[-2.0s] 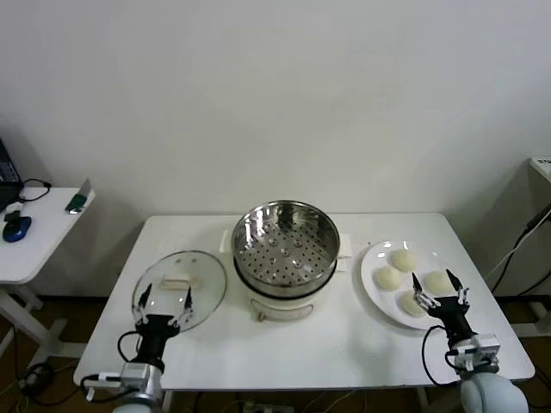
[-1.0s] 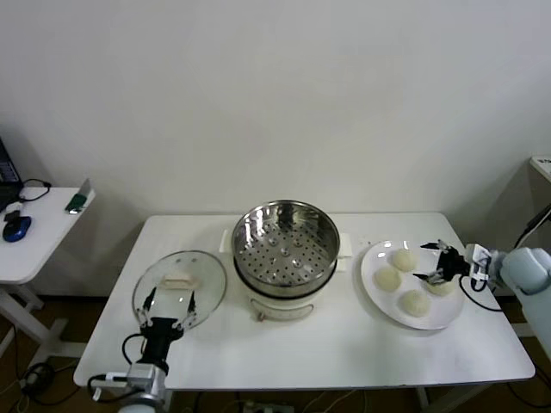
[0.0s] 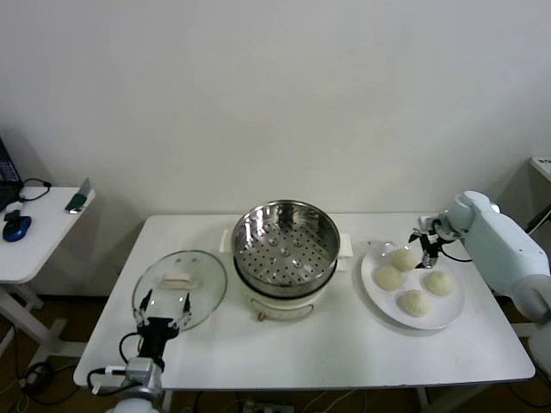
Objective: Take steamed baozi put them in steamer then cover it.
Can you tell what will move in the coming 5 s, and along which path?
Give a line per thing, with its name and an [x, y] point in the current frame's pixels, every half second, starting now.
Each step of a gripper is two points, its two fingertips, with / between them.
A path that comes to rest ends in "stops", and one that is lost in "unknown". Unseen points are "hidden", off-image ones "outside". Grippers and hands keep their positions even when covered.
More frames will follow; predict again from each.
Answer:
white baozi: [404, 260] [404, 260] [403, 258] [398, 239] [360, 195] [304, 191] [290, 220] [284, 232] stops
robot's left gripper: [150, 289]/[187, 292] [148, 292]/[184, 294] [147, 293]/[183, 296] [143, 296]/[179, 298] [143, 301]/[180, 303] [143, 306]/[180, 308] [136, 311]/[173, 312] [135, 314]/[172, 315] [134, 314]/[172, 315] [137, 312]/[174, 314] [137, 308]/[175, 310]
robot's right gripper: [411, 244]/[417, 270] [405, 248]/[412, 273] [405, 251]/[411, 271] [401, 231]/[407, 252] [351, 178]/[366, 197] [285, 190]/[311, 198] [276, 224]/[302, 224] [272, 232]/[300, 230] [276, 220]/[306, 221] [323, 191]/[350, 209] [387, 226]/[399, 253]

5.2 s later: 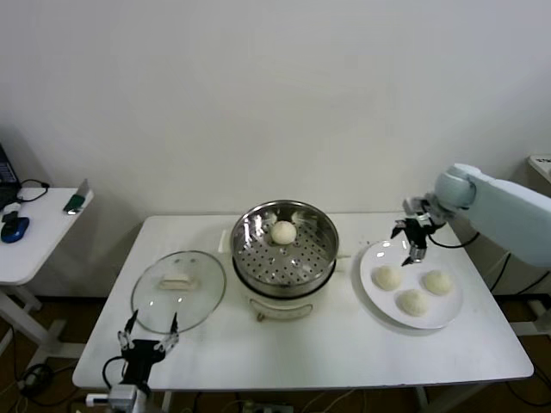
white baozi: [387, 278] [387, 278] [387, 278] [387, 272] [378, 240] [334, 203] [300, 206] [283, 226] [266, 246] [259, 254] [259, 254]
robot's left gripper: [137, 309]/[174, 311] [133, 311]/[171, 313] [133, 314]/[170, 316] [130, 317]/[168, 319] [129, 318]/[168, 319] [136, 317]/[175, 319] [136, 322]/[175, 323] [135, 321]/[174, 322] [135, 321]/[174, 322] [135, 319]/[173, 320] [136, 315]/[174, 316]
robot's right gripper: [396, 241]/[405, 269] [394, 262]/[399, 289] [389, 267]/[393, 293] [388, 266]/[392, 288] [380, 233]/[383, 254] [335, 187]/[335, 209] [280, 205]/[281, 228] [262, 237]/[264, 260] [264, 241]/[267, 267] [290, 218]/[295, 245] [365, 223]/[374, 252]

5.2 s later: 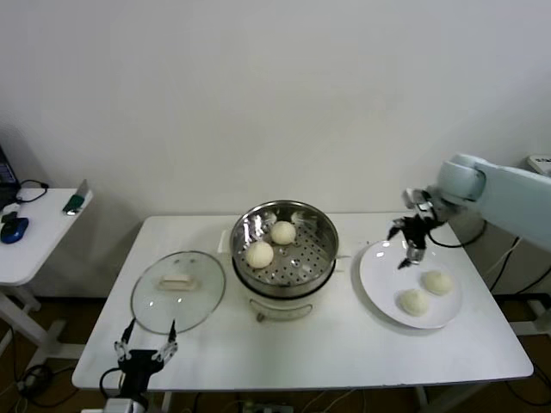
white baozi: [415, 302] [415, 302] [415, 302] [408, 286] [396, 259] [376, 237] [324, 234] [302, 250] [288, 270] stops
robot's left gripper: [134, 317]/[173, 318] [131, 323]/[170, 324] [131, 328]/[170, 328] [130, 329]/[169, 330] [131, 329]/[170, 329] [133, 329]/[172, 329] [130, 331]/[169, 331] [127, 332]/[166, 333] [128, 333]/[167, 333] [133, 330]/[172, 332] [137, 330]/[175, 332]
robot's right gripper: [393, 243]/[402, 272] [418, 279]/[428, 309] [413, 288]/[423, 317] [411, 292]/[420, 317] [404, 274]/[416, 297] [367, 221]/[391, 238] [309, 225]/[338, 232] [282, 266]/[311, 264] [272, 272]/[306, 269] [295, 234]/[328, 238] [368, 220]/[392, 244]

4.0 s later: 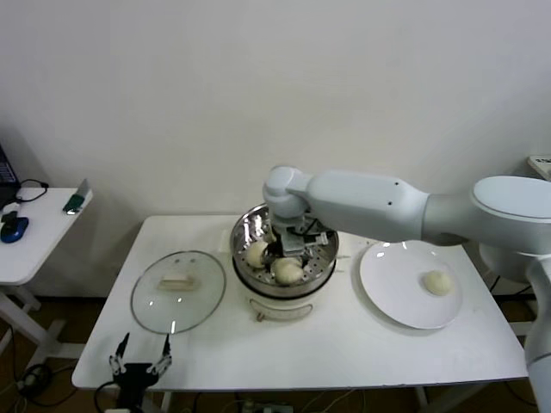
white baozi: [438, 282] [438, 282] [438, 282] [438, 282] [438, 282] [438, 282] [429, 269] [404, 237] [380, 205] [331, 200] [310, 225]
robot's left gripper: [128, 333]/[167, 333] [133, 330]/[172, 332] [137, 330]/[175, 332] [134, 335]/[173, 336] [132, 341]/[171, 343] [132, 342]/[171, 343] [133, 344]/[172, 345] [135, 343]/[173, 345] [149, 335]/[186, 338] [151, 330]/[189, 335] [152, 328]/[189, 334]
robot's right gripper: [272, 272]/[306, 269] [295, 234]/[328, 238] [368, 220]/[392, 244] [421, 253]/[435, 282] [439, 265]/[449, 293] [440, 269]/[450, 296] [438, 273]/[447, 296] [434, 261]/[442, 283] [390, 200]/[395, 221] [330, 186]/[335, 208] [311, 216]/[317, 237]

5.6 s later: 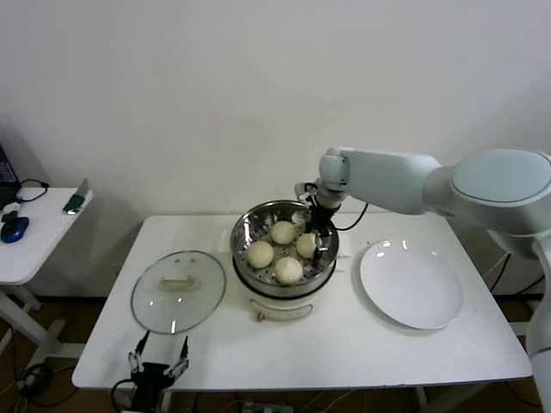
robot's left gripper: [148, 330]/[185, 335] [148, 330]/[185, 334] [144, 324]/[182, 328] [138, 317]/[177, 322] [135, 309]/[174, 315] [141, 288]/[172, 305] [166, 276]/[176, 296] [172, 266]/[175, 285] [175, 255]/[177, 274] [179, 261]/[180, 270] [176, 262]/[176, 264]
robot's right gripper: [311, 234]/[318, 258] [310, 228]/[319, 253] [311, 201]/[320, 228] [318, 175]/[313, 205] [358, 161]/[335, 185] [407, 193]/[376, 205] [441, 227]/[407, 235] [447, 240]/[413, 247] [442, 249]/[409, 255] [436, 252]/[403, 259] [435, 253]/[403, 260]

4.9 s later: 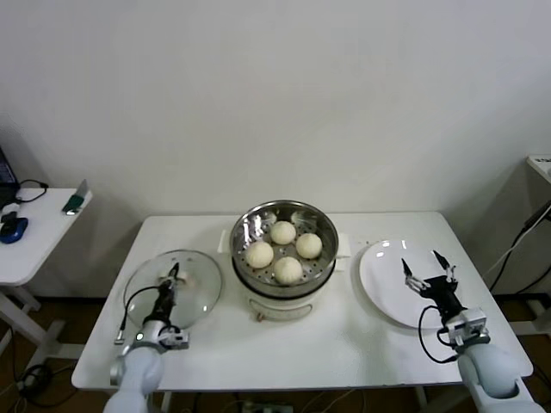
glass lid with white handle: [173, 291] [151, 282] [135, 268] [186, 244] [240, 237] [275, 240] [284, 242] stops
robot's left gripper: [178, 264]/[178, 265] [155, 252]/[156, 254] [133, 234]/[134, 237] [182, 210]/[183, 213] [238, 200]/[238, 203] [278, 203]/[279, 205] [288, 207]/[288, 209] [287, 210]/[287, 212] [286, 212]/[286, 214] [285, 205]/[286, 219] [277, 201]/[281, 227]
robot's right gripper: [435, 253]/[403, 260] [436, 250]/[404, 258] [431, 247]/[400, 256] [424, 245]/[394, 254] [435, 249]/[403, 258] [443, 253]/[411, 261] [446, 254]/[414, 262] [446, 254]/[414, 262] [446, 255]/[414, 263] [448, 254]/[416, 261] [451, 253]/[418, 258]

